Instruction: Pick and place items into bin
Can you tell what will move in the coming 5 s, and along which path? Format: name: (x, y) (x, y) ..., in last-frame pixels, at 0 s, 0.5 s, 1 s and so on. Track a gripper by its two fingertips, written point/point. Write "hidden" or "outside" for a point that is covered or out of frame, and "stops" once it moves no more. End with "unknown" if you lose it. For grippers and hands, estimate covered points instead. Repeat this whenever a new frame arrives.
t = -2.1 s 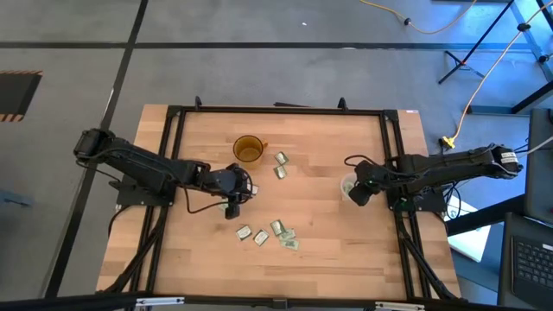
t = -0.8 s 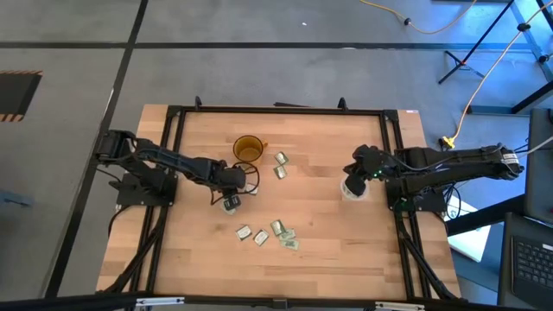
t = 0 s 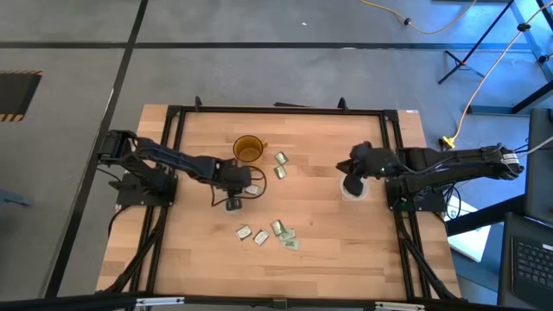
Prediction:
small green packet: hidden (275, 173) (281, 168) (287, 165) (290, 164) (291, 163) (292, 163) (305, 166) (333, 175) (341, 179) (348, 183)
robot's left gripper: (244, 188)/(244, 188) (276, 176)/(276, 176) (285, 169)/(285, 170) (286, 166)/(286, 166) (289, 166)/(289, 166) (290, 165)/(290, 165) (290, 165)/(290, 166) (286, 162)/(287, 168) (276, 191)/(275, 197) (274, 194)/(273, 199) (272, 194)/(271, 200)
robot's right gripper: (336, 167)/(337, 165) (316, 176)/(316, 173) (300, 181)/(301, 175) (295, 165)/(299, 159) (294, 166)/(297, 160) (295, 165)/(296, 162) (295, 164)/(295, 164) (301, 162)/(301, 162) (342, 182)/(342, 182) (359, 185)/(360, 185) (354, 189)/(354, 189)

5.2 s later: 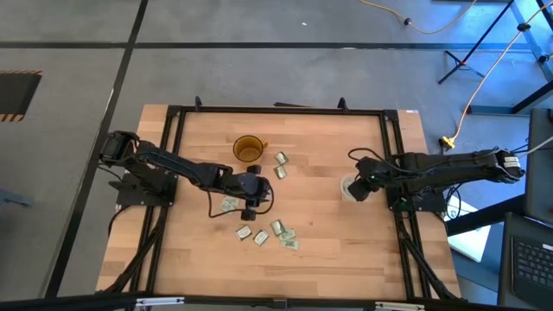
small green and white packet: hidden hidden hidden hidden hidden (256, 190) (259, 189) (269, 182) (287, 166) (290, 161) (289, 156)
robot's left gripper: (269, 195)/(269, 200) (268, 195)/(267, 200) (259, 193)/(259, 198) (250, 184)/(250, 189) (248, 189)/(248, 194) (248, 191)/(248, 193) (250, 191)/(250, 192) (276, 181)/(276, 181) (289, 164)/(289, 165) (289, 161)/(289, 161) (287, 158)/(287, 158)
robot's right gripper: (354, 189)/(355, 189) (356, 186)/(357, 185) (355, 177)/(359, 174) (347, 167)/(351, 163) (347, 167)/(351, 163) (347, 167)/(351, 163) (343, 167)/(347, 164) (329, 162)/(332, 159) (308, 163)/(311, 158) (296, 162)/(301, 155) (292, 163)/(296, 157)

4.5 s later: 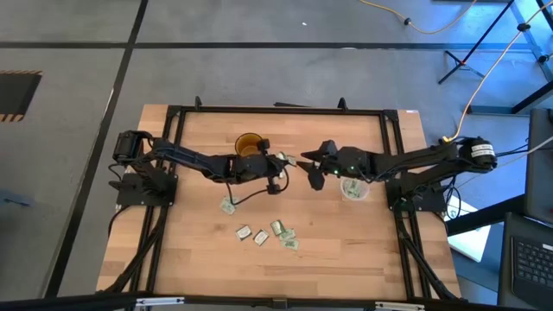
small green and white packet: (290, 161) (289, 156) (289, 157) (289, 157) (312, 156) (354, 181) hidden hidden hidden hidden hidden
robot's left gripper: (289, 161)/(289, 161) (287, 158)/(287, 158) (289, 159)/(289, 159) (288, 159)/(289, 162) (284, 161)/(285, 167) (286, 166)/(287, 171) (279, 170)/(280, 176) (280, 178)/(280, 183) stops
robot's right gripper: (296, 162)/(301, 155) (292, 163)/(296, 157) (291, 162)/(293, 158) (292, 160)/(292, 160) (314, 157)/(314, 157) (353, 189)/(353, 189) (354, 188)/(354, 187) (351, 191)/(351, 191) (350, 192)/(351, 192) (355, 190)/(357, 187) (357, 186)/(360, 183)

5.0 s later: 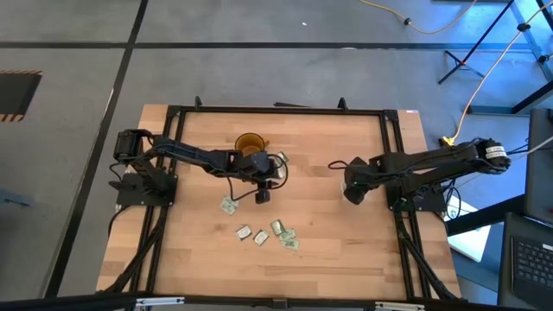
small green and white packet: (280, 172) (280, 172) (280, 172) (280, 172) (281, 172) (283, 173) (303, 180) (305, 179) (307, 179) stops
robot's left gripper: (278, 179)/(278, 184) (277, 176)/(278, 181) (281, 178)/(281, 183) (281, 174)/(281, 179) (281, 176)/(281, 180) (284, 181)/(284, 181) (303, 183)/(303, 183) (304, 188)/(304, 188) (308, 184)/(308, 184) stops
robot's right gripper: (357, 186)/(360, 183) (358, 173)/(362, 170) (359, 161)/(362, 158) (357, 161)/(361, 158) (357, 161)/(361, 158) (351, 159)/(354, 156) (324, 171)/(326, 168) (312, 178)/(317, 170) (308, 181)/(312, 172) (309, 180)/(311, 176) (310, 178)/(310, 178)

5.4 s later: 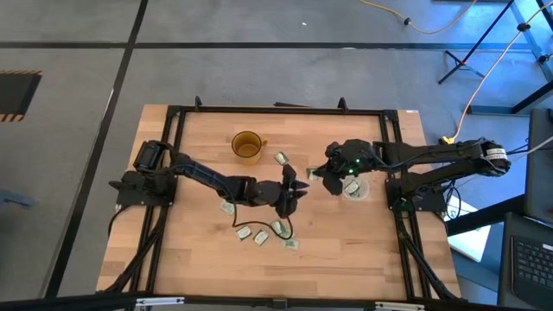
small green and white packet: (313, 174) (344, 180) (348, 183) stops
robot's left gripper: (309, 185)/(307, 191) (298, 173)/(298, 179) (295, 165)/(295, 171) (295, 165)/(295, 171) (292, 166)/(292, 173) (290, 163)/(291, 169) (283, 154)/(284, 159) (285, 158)/(285, 163) (283, 161)/(284, 163) (284, 163)/(284, 164) (301, 178)/(301, 178)
robot's right gripper: (313, 173)/(313, 173) (345, 180)/(345, 180) (346, 187)/(346, 187) (352, 188)/(352, 188) (351, 188)/(352, 187) (347, 177)/(349, 175) (347, 174)/(349, 172) stops

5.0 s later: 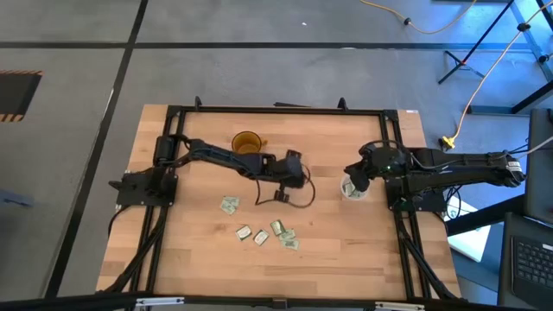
small green and white packet: hidden (314, 186) (316, 180) (316, 179) (324, 176) (332, 176) (339, 180) (346, 183) stops
robot's left gripper: (301, 178)/(301, 178) (316, 193)/(316, 193) (319, 185)/(319, 185) (319, 184)/(318, 184) (319, 186)/(317, 189) (302, 197)/(299, 204) (294, 202)/(292, 207) (294, 202)/(291, 207) (288, 194)/(285, 200) (249, 193)/(249, 198) (237, 197)/(237, 202)
robot's right gripper: (344, 171)/(346, 169) (330, 172)/(334, 167) (317, 179)/(321, 175) (318, 179)/(319, 178) (319, 178)/(319, 178) (346, 181)/(346, 181) (354, 189)/(354, 189) (351, 189)/(352, 189) (352, 188)/(354, 186) (351, 176)/(354, 173) (351, 176)/(353, 173)

